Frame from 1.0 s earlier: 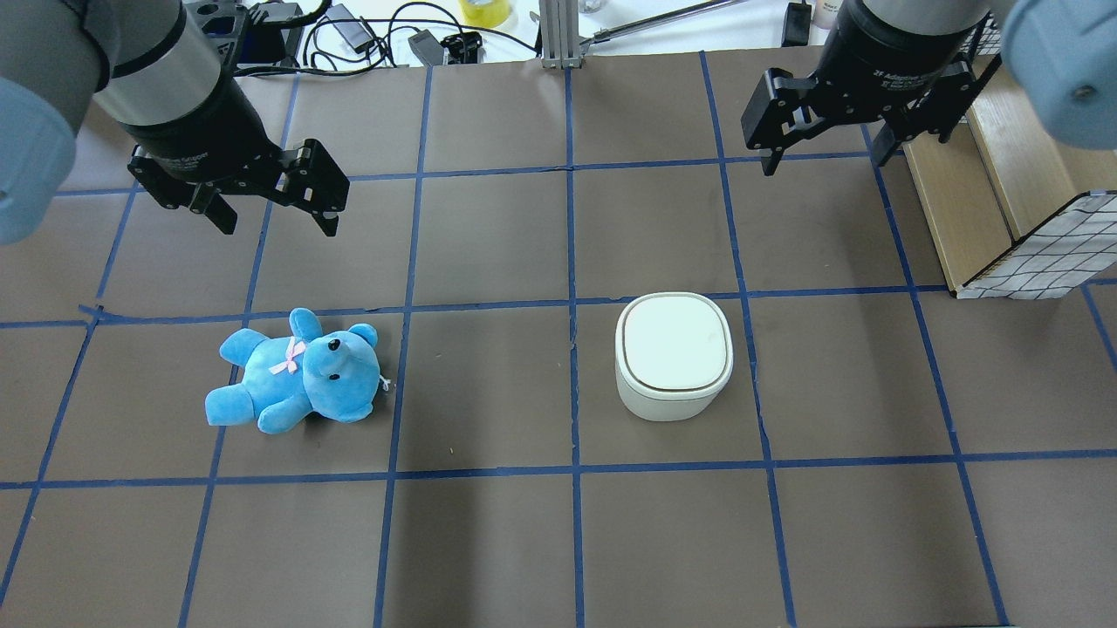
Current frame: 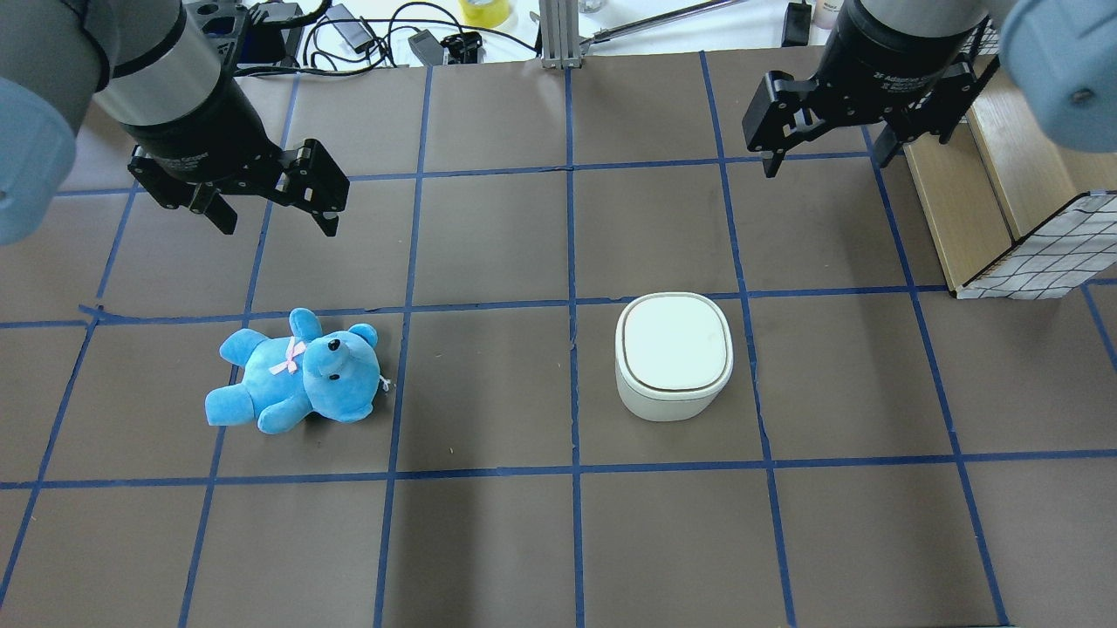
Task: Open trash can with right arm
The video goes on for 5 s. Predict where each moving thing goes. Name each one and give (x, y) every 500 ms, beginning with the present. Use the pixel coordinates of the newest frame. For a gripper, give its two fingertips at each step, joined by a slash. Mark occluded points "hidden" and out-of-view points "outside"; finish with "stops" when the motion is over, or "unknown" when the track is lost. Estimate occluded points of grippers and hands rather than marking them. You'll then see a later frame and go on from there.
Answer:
robot's right gripper: (770, 167)/(870, 160) (779, 166)/(851, 161) (812, 160)/(812, 160) (808, 161)/(808, 161) (795, 175)/(795, 175) (737, 236)/(737, 236) (708, 292)/(708, 292) (699, 323)/(699, 323) (697, 339)/(697, 339) (696, 341)/(696, 341) (692, 307)/(710, 306)

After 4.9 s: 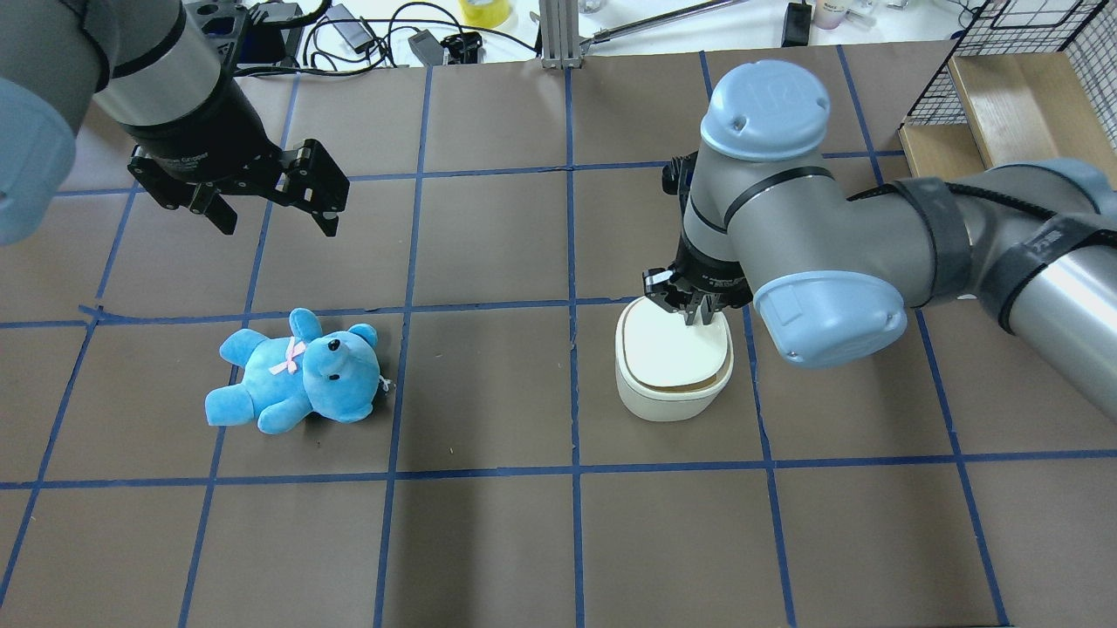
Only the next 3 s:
robot's right gripper: (696, 315)/(702, 315) (681, 253)/(762, 248) (706, 182)/(805, 179) (732, 155)/(832, 154) (767, 134)/(867, 130) stops

